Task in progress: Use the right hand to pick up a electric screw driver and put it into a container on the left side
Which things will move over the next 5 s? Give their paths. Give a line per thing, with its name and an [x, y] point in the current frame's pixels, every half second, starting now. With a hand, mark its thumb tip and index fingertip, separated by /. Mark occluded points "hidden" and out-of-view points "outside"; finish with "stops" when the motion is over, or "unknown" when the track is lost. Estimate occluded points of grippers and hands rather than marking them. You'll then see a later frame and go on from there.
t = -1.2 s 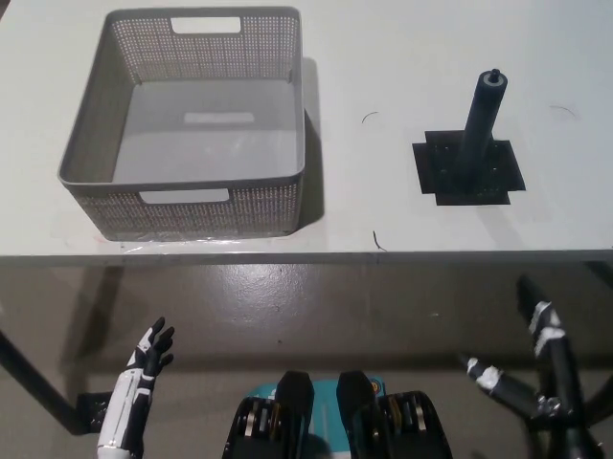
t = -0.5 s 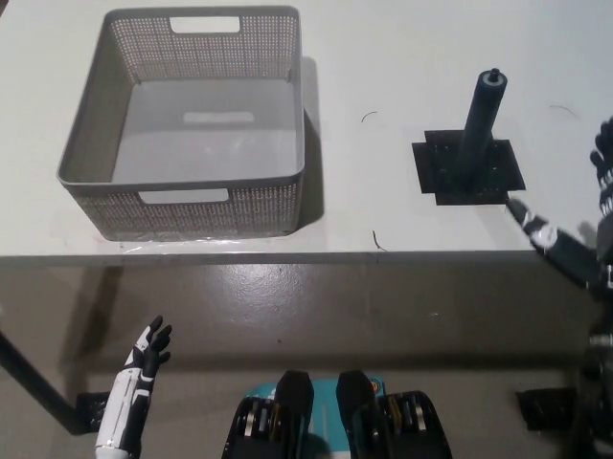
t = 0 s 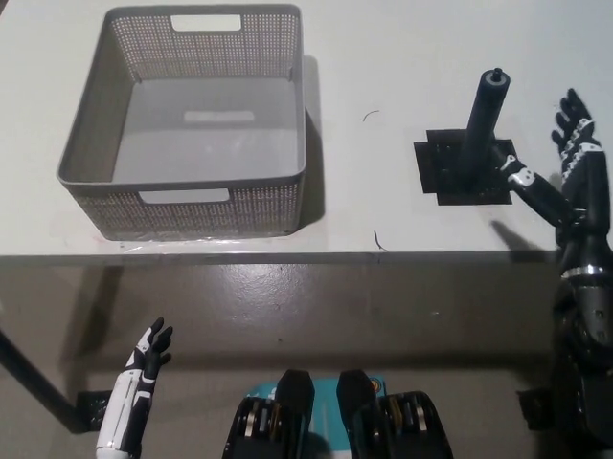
black electric screwdriver: [479, 130] [479, 130] [479, 130] [463, 125] [471, 114] [452, 71] [370, 0] [265, 17] [223, 68] [238, 113] [238, 135]
left robot hand: [161, 319]/[171, 328] [163, 320]/[173, 330] [164, 324]/[173, 333] [168, 339]/[177, 349] [168, 339]/[177, 348] [169, 343]/[178, 352] [171, 353]/[180, 362] [173, 358]/[182, 366] [174, 357]/[184, 366] [177, 356]/[186, 365] [182, 354]/[191, 364]
right robot hand: [492, 146]/[571, 90] [467, 141]/[517, 96] [441, 141]/[496, 117] [442, 122]/[469, 105] [447, 111]/[449, 88] [420, 76]/[435, 38] [337, 0]/[356, 0] [238, 15]/[247, 1] [194, 62]/[194, 23] [209, 94]/[226, 58] [192, 76]/[242, 30]

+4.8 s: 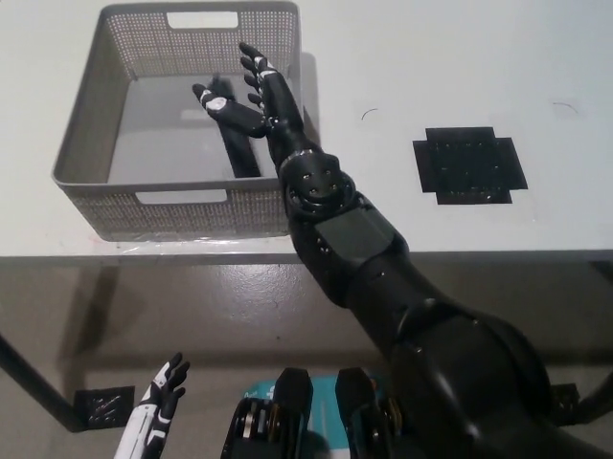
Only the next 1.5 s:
black electric screwdriver: [235, 133] [243, 140] [266, 134] [273, 132]
right robot hand: [194, 87]/[240, 45] [186, 54]/[246, 0] [320, 21]/[395, 0] [468, 230]/[546, 151]

